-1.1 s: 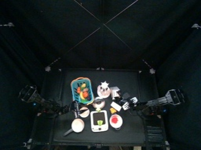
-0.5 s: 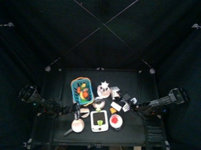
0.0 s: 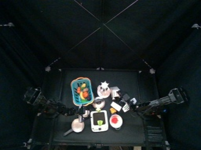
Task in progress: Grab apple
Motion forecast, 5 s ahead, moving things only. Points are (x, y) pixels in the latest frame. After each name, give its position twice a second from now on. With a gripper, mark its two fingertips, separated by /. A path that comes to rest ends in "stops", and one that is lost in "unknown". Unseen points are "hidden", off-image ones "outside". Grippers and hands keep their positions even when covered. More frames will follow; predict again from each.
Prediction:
robot's right gripper: (120, 106)/(125, 101) (118, 113)/(121, 107) (113, 125)/(115, 118) (114, 125)/(116, 118) (113, 125)/(115, 119) (111, 124)/(113, 118) (111, 123)/(114, 117) (112, 120)/(114, 116) (111, 123)/(114, 116) (110, 123)/(113, 116) (109, 122)/(112, 116)

